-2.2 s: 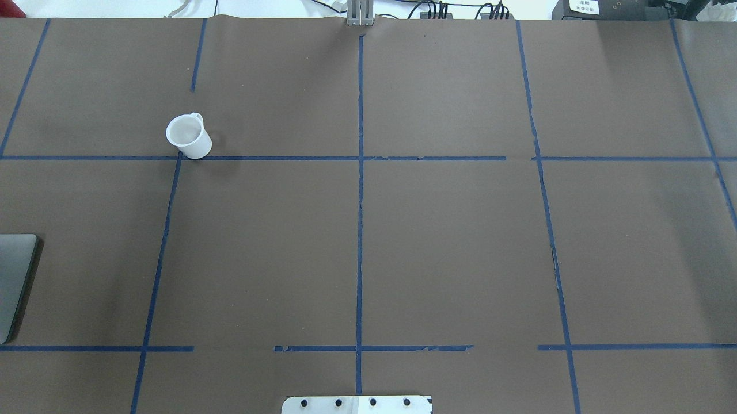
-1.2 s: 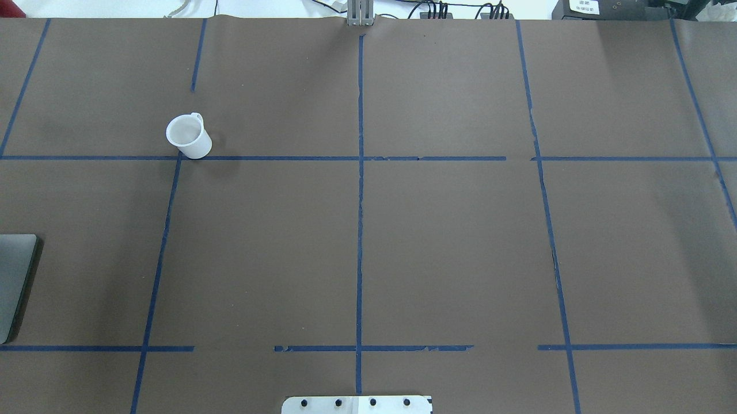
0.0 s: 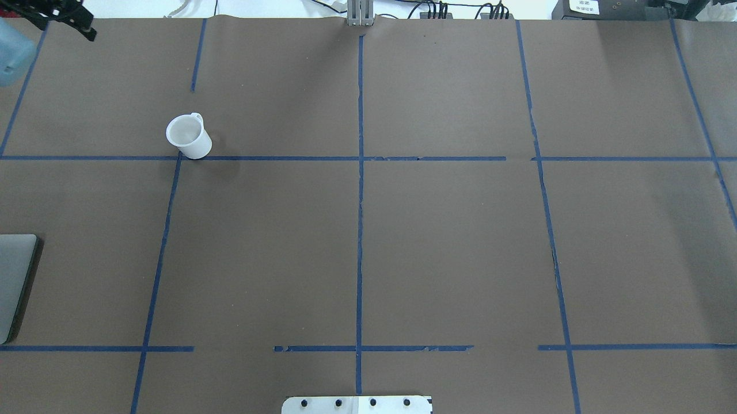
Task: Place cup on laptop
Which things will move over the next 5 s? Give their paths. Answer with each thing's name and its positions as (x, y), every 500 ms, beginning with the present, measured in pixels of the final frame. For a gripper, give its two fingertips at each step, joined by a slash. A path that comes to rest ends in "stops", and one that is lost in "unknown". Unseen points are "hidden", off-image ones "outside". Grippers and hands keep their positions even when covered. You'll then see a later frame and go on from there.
white cup: (190, 136) (190, 136) (190, 136) (190, 136) (190, 136) (188, 140) (184, 142) (164, 131) (115, 124) (11, 160) hidden
robot's left gripper: (48, 29)/(92, 38) (148, 47)/(189, 52) (170, 82)/(208, 88) (183, 110)/(220, 116) (184, 123)/(218, 129) (190, 129)/(212, 132) (196, 133)/(202, 133) (188, 131)/(195, 131) (134, 102)/(141, 103) (27, 139)/(34, 140) outside

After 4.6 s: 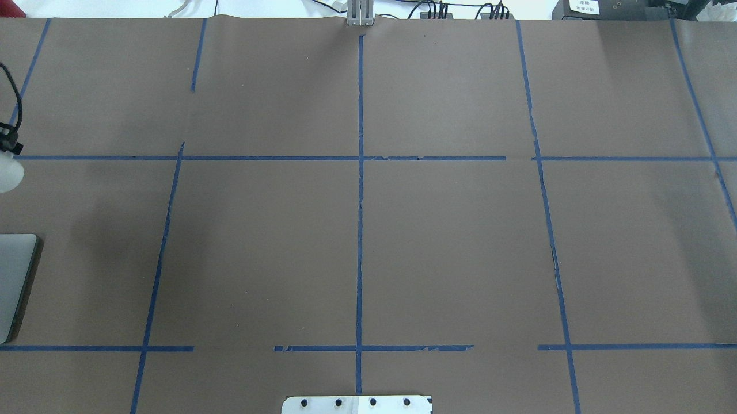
robot's left gripper: (14, 149)/(22, 151) outside outside outside outside outside outside outside outside outside outside

